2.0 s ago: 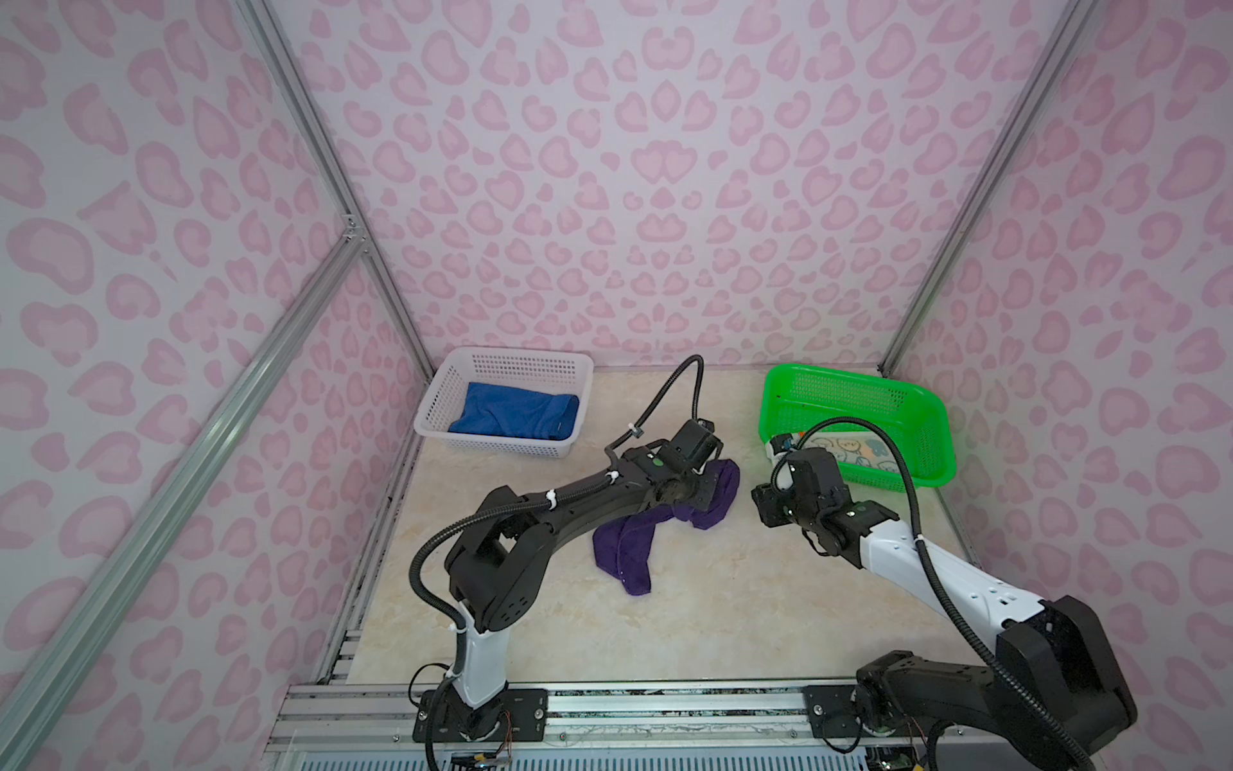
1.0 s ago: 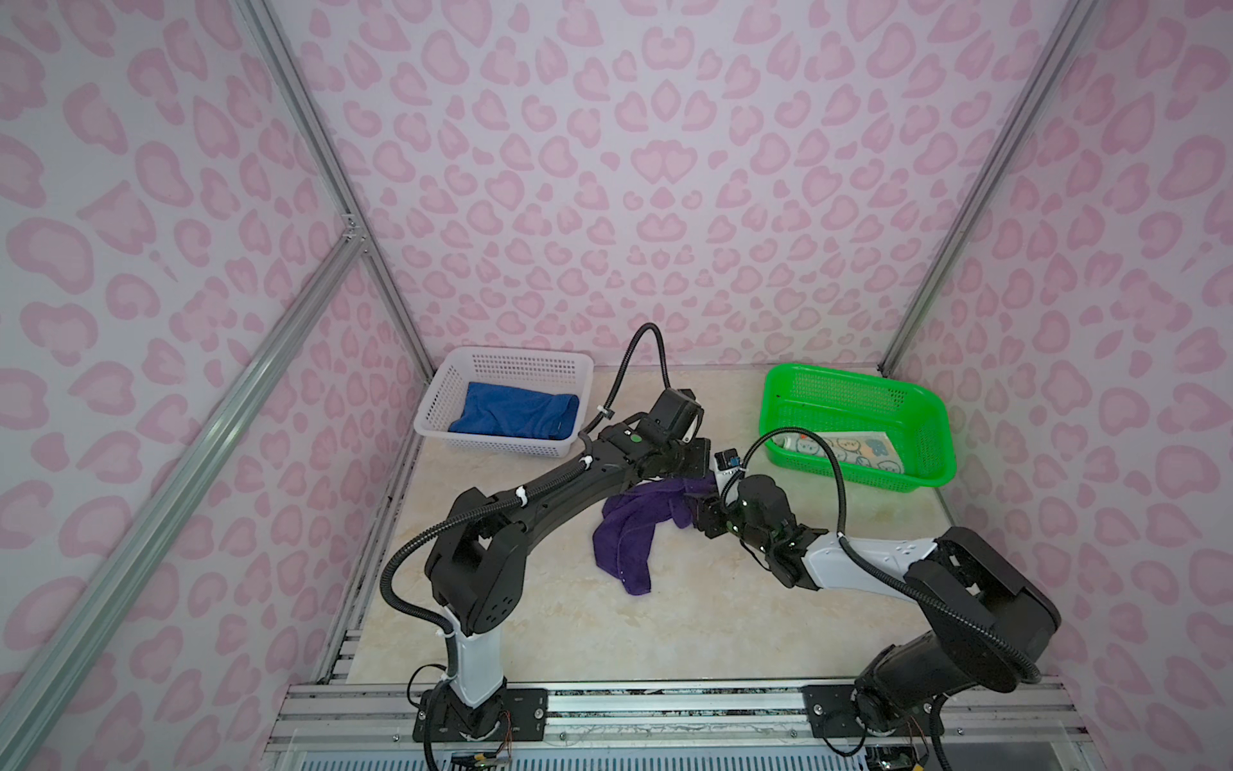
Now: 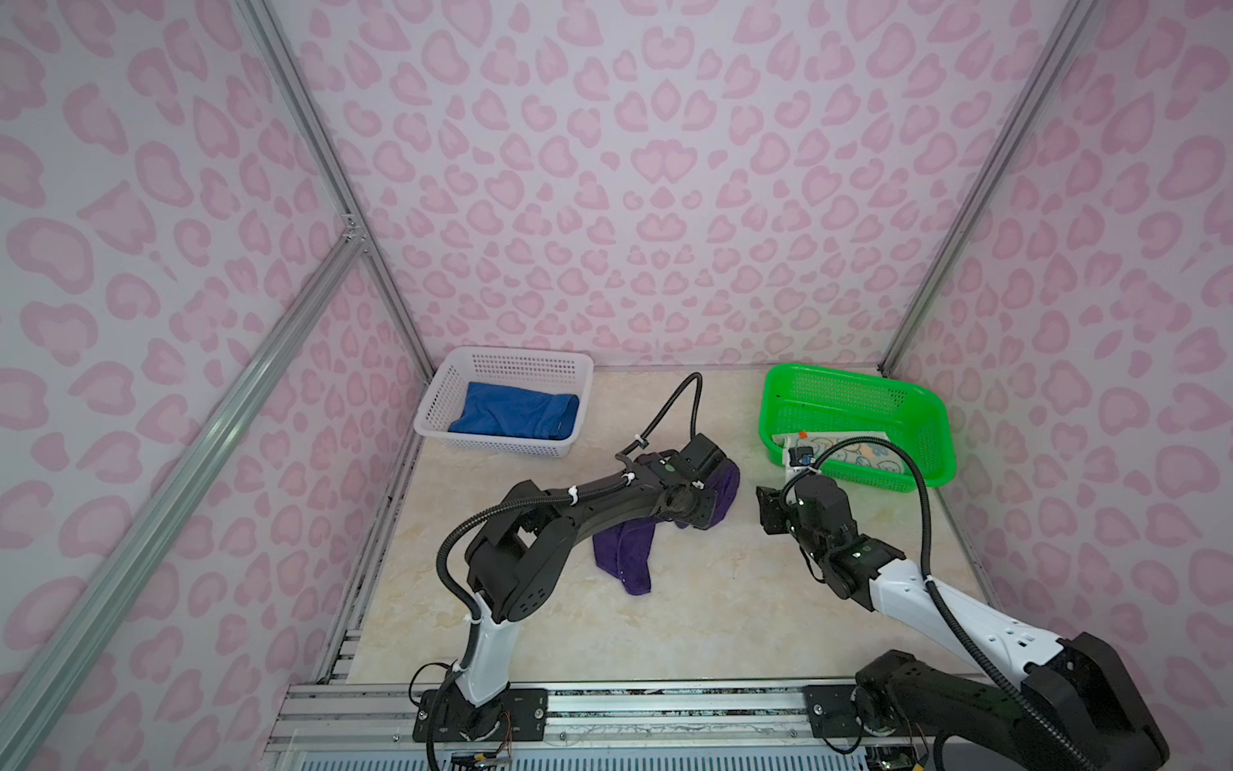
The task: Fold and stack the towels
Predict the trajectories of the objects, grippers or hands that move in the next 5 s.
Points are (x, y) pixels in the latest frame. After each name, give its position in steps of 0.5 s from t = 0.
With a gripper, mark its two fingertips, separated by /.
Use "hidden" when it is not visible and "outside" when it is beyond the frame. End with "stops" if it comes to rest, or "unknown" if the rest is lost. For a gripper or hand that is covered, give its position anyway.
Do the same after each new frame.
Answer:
robot's left gripper: (687, 508)/(707, 513) (701, 506)/(703, 507) (699, 441)/(700, 440) (707, 434)/(708, 433) (705, 438)/(706, 437) (656, 435)/(683, 449) (699, 448)/(714, 475) (716, 449)/(728, 472) (707, 462)/(716, 486) (706, 465)/(712, 491) (727, 464)/(729, 479)
robot's right gripper: (759, 489)/(784, 488) (757, 493)/(782, 492) (729, 495)/(751, 486) (691, 474)/(709, 464) (709, 451)/(710, 450) (725, 449)/(725, 448) (716, 467)/(716, 466) (726, 477)/(726, 476) (727, 483)/(728, 482) (720, 465)/(720, 464) (712, 467)/(712, 465)

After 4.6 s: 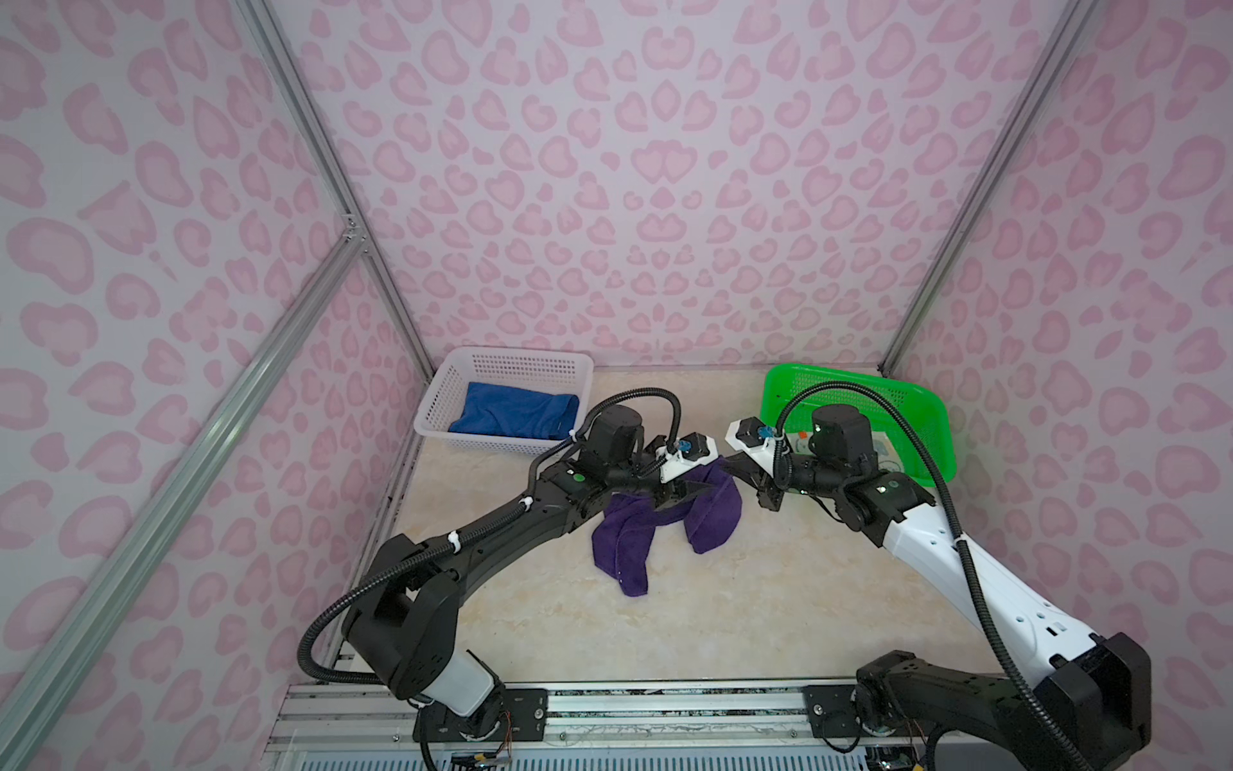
purple towel: (663, 515) (663, 509) (663, 504) (653, 493) (651, 499) (651, 499) (649, 498) (647, 498) (650, 490) (663, 460) (676, 456)
robot's left gripper: (709, 462)/(714, 488) (726, 472)/(726, 477) (719, 442)/(720, 444) (689, 393)/(691, 394) (676, 405)/(678, 406) (677, 399)/(679, 400) (677, 398)/(679, 398) (676, 400)/(678, 401) (656, 382)/(658, 382) (638, 366)/(641, 367) (639, 365)/(642, 367)
robot's right gripper: (718, 465)/(719, 464) (712, 466)/(713, 465) (728, 466)/(750, 445) (700, 515)/(721, 500) (684, 479)/(704, 473) (679, 484)/(694, 478) (664, 483)/(678, 473) (658, 479)/(658, 479) (691, 452)/(692, 452) (746, 395)/(747, 395) (795, 353)/(796, 352)

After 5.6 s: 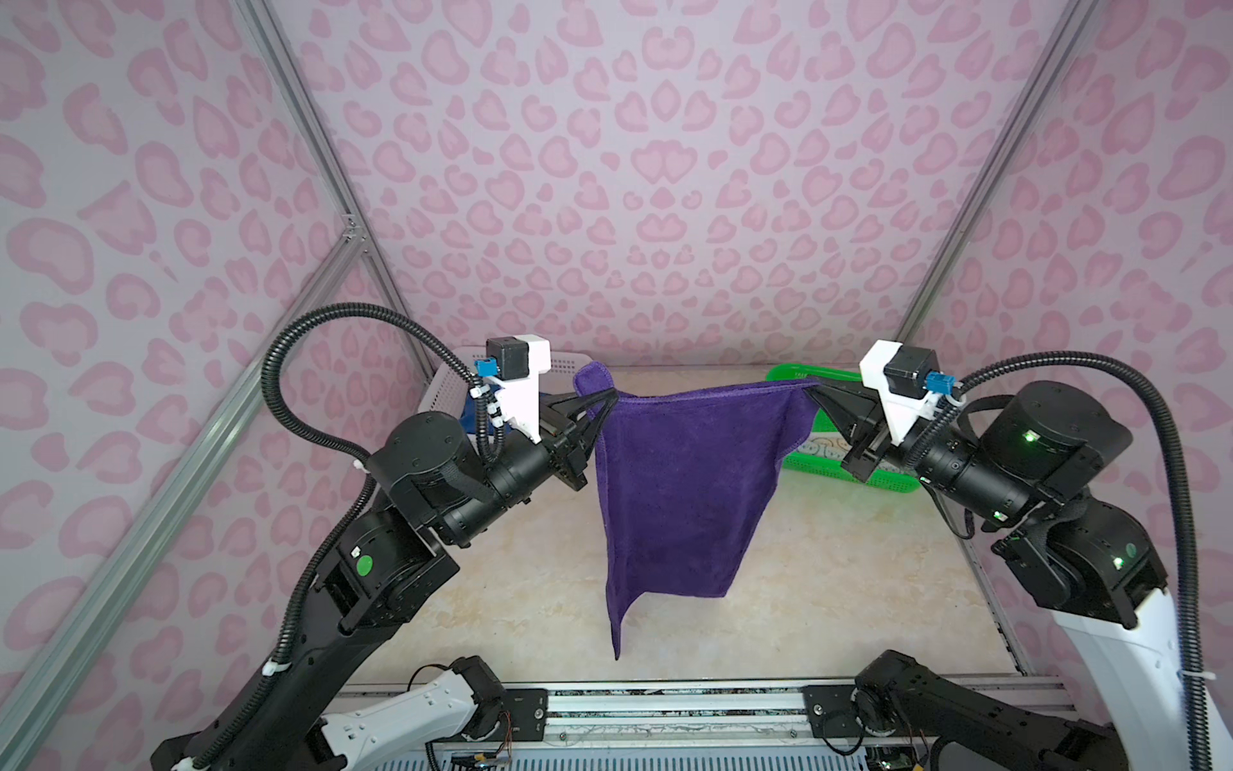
purple towel: (688, 482) (678, 511) (678, 505) (682, 482) (687, 463) (689, 473) (688, 514) (688, 524) stops
robot's left gripper: (611, 389)/(613, 390) (614, 400)/(617, 400) (626, 398)/(628, 398) (632, 380)/(634, 380) (631, 353)/(633, 354) (633, 414)/(635, 415) (638, 492)/(642, 492) (610, 515)/(629, 517) (642, 468)/(660, 476) (672, 490)/(687, 496) (678, 498)/(680, 498)
robot's right gripper: (808, 378)/(809, 377) (740, 385)/(741, 385) (728, 388)/(729, 388) (739, 368)/(740, 368) (772, 347)/(773, 346) (773, 403)/(774, 402) (759, 477)/(760, 476) stops

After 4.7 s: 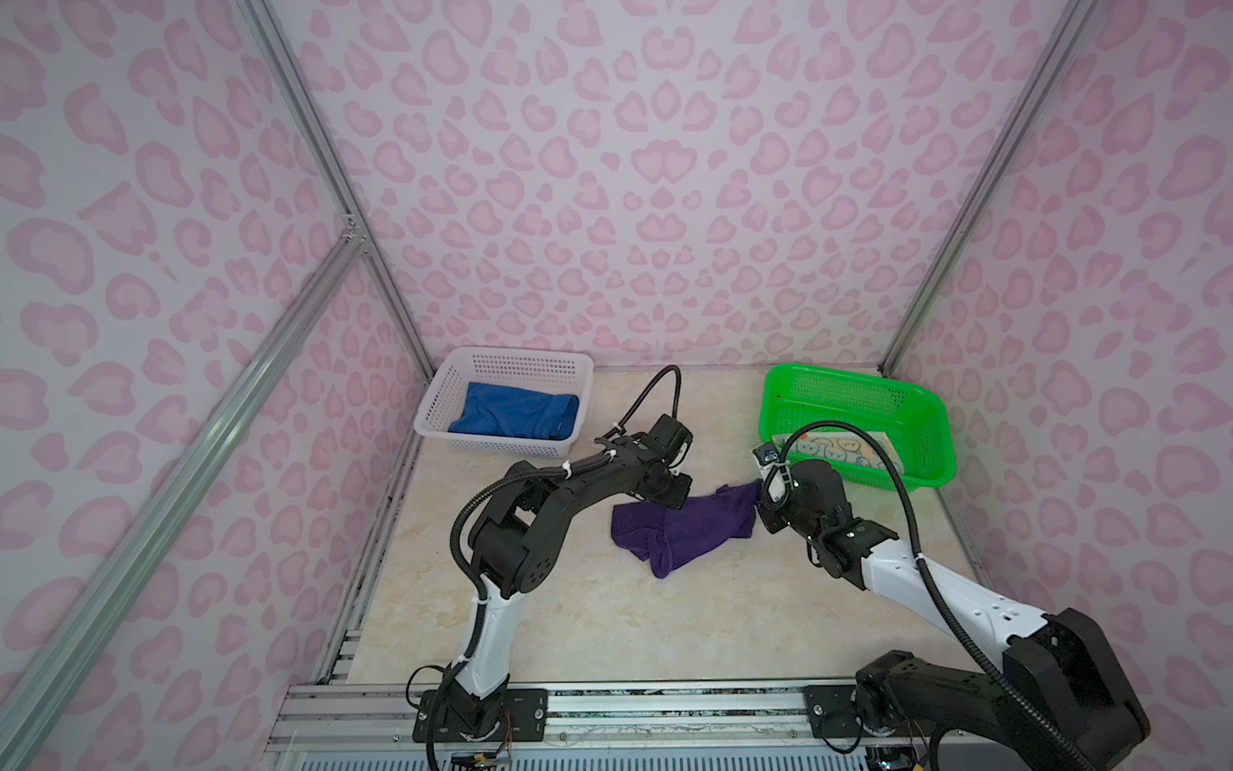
purple towel: (688, 524) (688, 524) (688, 524) (688, 523) (694, 488) (697, 436) (702, 429) (705, 489) (677, 493) (672, 493) (674, 505)
robot's left gripper: (674, 496)/(683, 500) (674, 496)/(681, 498) (664, 499)/(680, 503) (682, 505)/(683, 506) (659, 448)/(661, 448) (634, 349)/(637, 350) (606, 347)/(608, 348) (609, 357)/(611, 358) (603, 360)/(605, 360) (607, 383)/(608, 383) (608, 416)/(610, 416)
robot's right gripper: (761, 483)/(762, 483) (760, 483)/(761, 483) (758, 485)/(759, 484) (754, 481)/(755, 481) (770, 450)/(771, 450) (803, 360)/(804, 359) (845, 351)/(846, 350) (820, 360)/(821, 360) (757, 367)/(757, 367) (738, 400)/(739, 400) (752, 436)/(753, 435)

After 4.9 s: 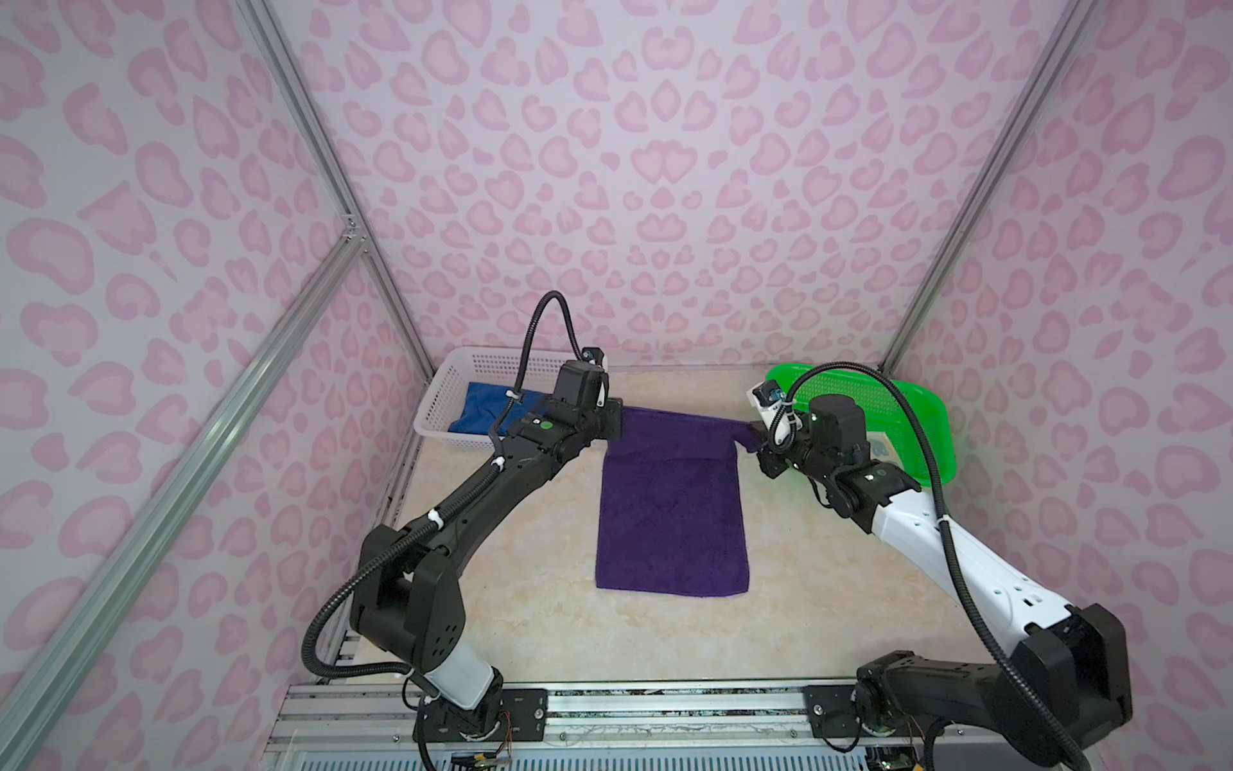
purple towel: (674, 503) (673, 518) (672, 532) stops
robot's left gripper: (607, 408)/(609, 408) (607, 480)/(609, 480) (604, 531)/(605, 531) (578, 545)/(598, 543) (596, 515)/(619, 514) (635, 514)/(650, 515) (644, 540)/(652, 542) (634, 565)/(638, 567) (597, 569)/(623, 573) (571, 504)/(599, 503) (576, 484)/(601, 483)
robot's right gripper: (751, 427)/(752, 426) (746, 519)/(746, 518) (735, 581)/(735, 581) (732, 599)/(744, 592) (743, 580)/(759, 573) (733, 576)/(744, 572) (720, 576)/(724, 574) (711, 565)/(714, 564) (706, 562)/(722, 556) (711, 506)/(735, 497) (706, 473)/(728, 466)

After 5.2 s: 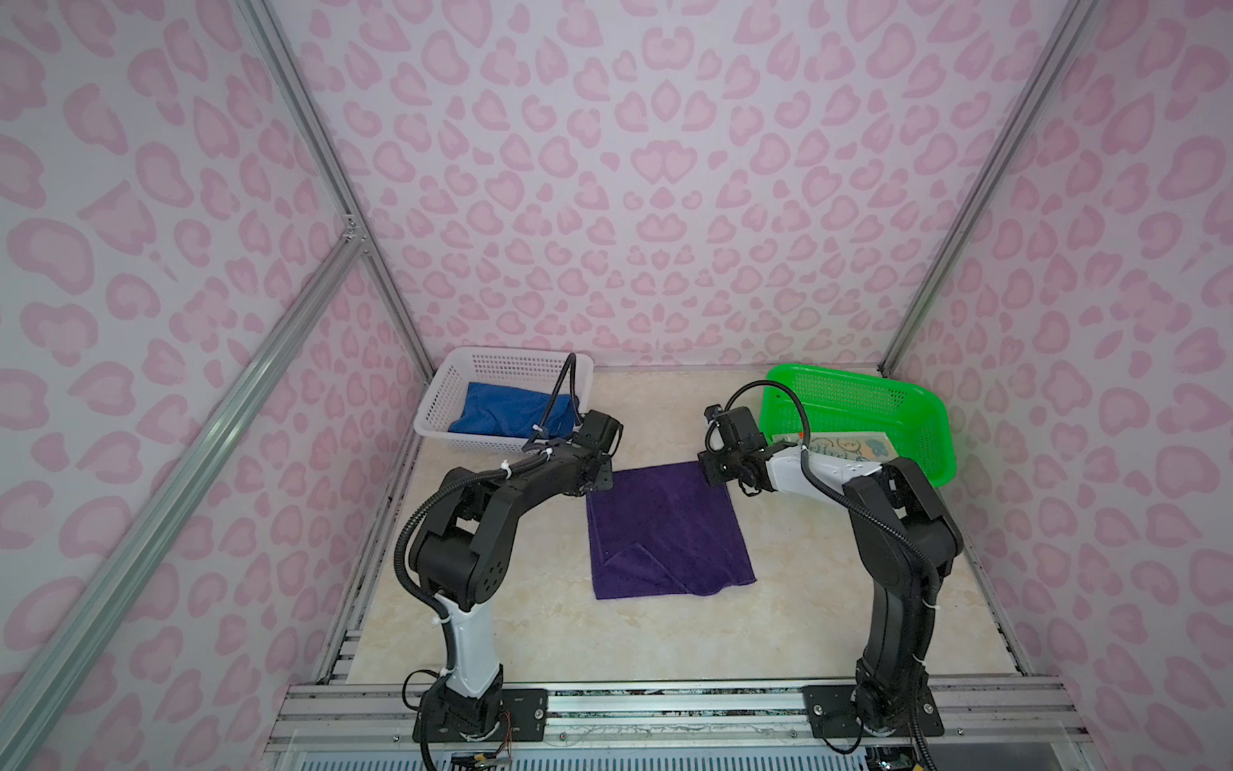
purple towel: (667, 530) (667, 530) (668, 530) (673, 530) (676, 528) (676, 528) (674, 516) (671, 506) (673, 524) (675, 536) (676, 539)
robot's left gripper: (576, 477)/(600, 476) (583, 473)/(604, 472) (593, 471)/(594, 471) (603, 471)/(604, 471) (598, 464)/(615, 464) (608, 472)/(614, 472) (611, 456)/(613, 456) (604, 449)/(606, 449) (608, 486)/(610, 486) (604, 531)/(607, 532) (585, 538)/(613, 540)
robot's right gripper: (701, 465)/(723, 459) (702, 461)/(719, 457) (707, 461)/(708, 460) (721, 460)/(721, 460) (721, 461)/(721, 461) (720, 461)/(721, 461) (725, 452)/(725, 452) (730, 449)/(730, 449) (739, 497)/(739, 496) (743, 548)/(749, 546) (745, 559)/(763, 556)

